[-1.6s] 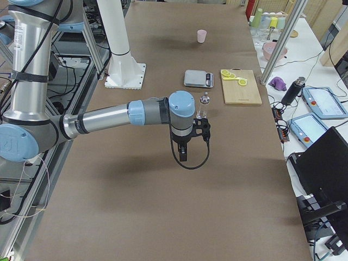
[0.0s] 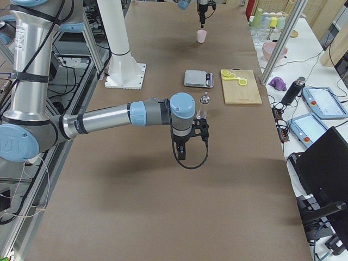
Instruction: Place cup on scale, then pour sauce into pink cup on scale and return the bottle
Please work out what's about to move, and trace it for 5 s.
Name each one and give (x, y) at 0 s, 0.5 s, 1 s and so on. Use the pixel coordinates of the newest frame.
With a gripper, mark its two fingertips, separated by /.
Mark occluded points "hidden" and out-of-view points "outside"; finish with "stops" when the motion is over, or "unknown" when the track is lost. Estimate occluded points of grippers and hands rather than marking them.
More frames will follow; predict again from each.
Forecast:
pink cup: (202, 36) (203, 36) (204, 37) (205, 37) (203, 46) (201, 57) (200, 67) (199, 70) stops
robot's left gripper: (200, 24)/(201, 29) (201, 28)/(202, 33) (200, 32)/(201, 36) (203, 35)/(203, 35) (205, 40)/(205, 40) (199, 52)/(199, 52) (199, 66)/(199, 66) (197, 69)/(197, 70) (200, 61)/(199, 67) (203, 43)/(202, 49) (203, 26)/(202, 32)
robot's right gripper: (179, 139)/(181, 157) (179, 139)/(181, 157) (179, 139)/(181, 157) (179, 138)/(181, 156) (179, 137)/(181, 155) (179, 137)/(181, 155) (179, 137)/(181, 155) (179, 137)/(181, 155) (179, 137)/(182, 155) (181, 136)/(183, 154) (181, 130)/(185, 147)

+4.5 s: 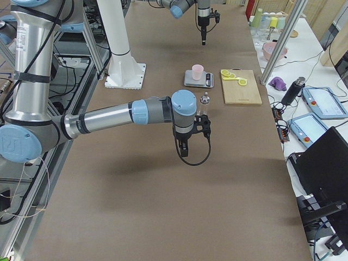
robot's left gripper: (203, 41)/(203, 46) (203, 25)/(202, 30) (204, 16)/(202, 22) (206, 13)/(203, 20) (207, 11)/(205, 17) (208, 11)/(205, 17) stops
robot's right gripper: (181, 136)/(183, 154) (181, 129)/(185, 146) (180, 123)/(187, 138) (185, 122)/(194, 135) (193, 110)/(204, 121) (197, 108)/(208, 117) (198, 108)/(209, 117) (198, 104)/(209, 113) (197, 108)/(208, 116) (198, 105)/(209, 113) (195, 105)/(206, 112)

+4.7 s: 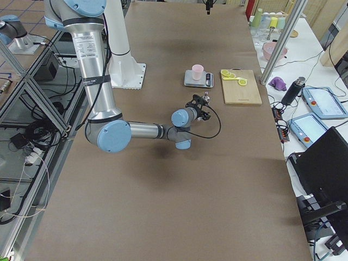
clear glass sauce bottle: (203, 108) (203, 107) (204, 107) (206, 106) (206, 102) (205, 94) (203, 86) (201, 81) (198, 80) (195, 80) (194, 79)
robot's right gripper: (197, 105)/(209, 113) (196, 104)/(207, 111) (202, 103)/(210, 108) (205, 102)/(212, 107) (206, 101)/(213, 106) (210, 101)/(217, 106) (209, 87)/(216, 91) (197, 78)/(203, 79) (192, 79)/(199, 78) (192, 79)/(199, 77) (196, 79)/(203, 77)

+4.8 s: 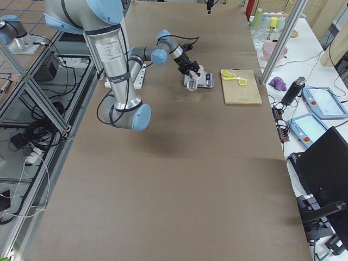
clear glass sauce bottle: (193, 79) (196, 79) (198, 78) (199, 77) (201, 76) (202, 74) (202, 73) (203, 73) (202, 74) (198, 77) (200, 82)
robot's right gripper: (195, 79)/(202, 77) (197, 80)/(204, 77) (196, 79)/(204, 75) (197, 80)/(205, 75) (198, 80)/(207, 75) (199, 78)/(208, 73) (201, 77)/(210, 71) (202, 77)/(210, 71) (201, 78)/(209, 73) (198, 79)/(205, 76) (199, 78)/(206, 79)

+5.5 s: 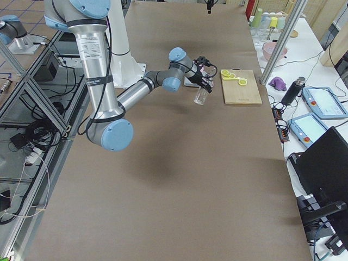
clear glass sauce bottle: (204, 90) (205, 106) (206, 105) (206, 106) (205, 109) (204, 113) (202, 117) stops
robot's right gripper: (204, 88)/(210, 92) (205, 102)/(212, 108) (207, 101)/(214, 107) (206, 102)/(213, 108) (205, 105)/(212, 111) (202, 112)/(209, 118) (200, 114)/(208, 120) (197, 113)/(208, 120) (190, 120)/(202, 128) (187, 134)/(199, 144) (199, 142)/(211, 155)

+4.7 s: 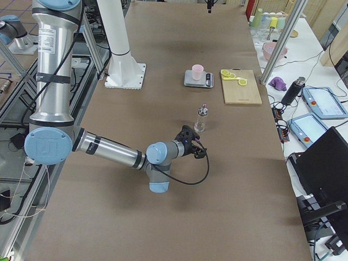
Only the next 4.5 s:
robot's left gripper: (211, 9)/(209, 15) (211, 9)/(208, 15) (209, 9)/(207, 15) (207, 9)/(205, 16) (206, 9)/(204, 16) (206, 9)/(205, 16) (207, 8)/(206, 14) (208, 1)/(205, 6) outside/(199, 2) outside/(198, 2)
robot's right gripper: (192, 138)/(204, 149) (202, 147)/(213, 162) (210, 153)/(216, 172) (210, 161)/(210, 180) (205, 161)/(203, 179) (194, 165)/(195, 183) (194, 160)/(196, 177) stops

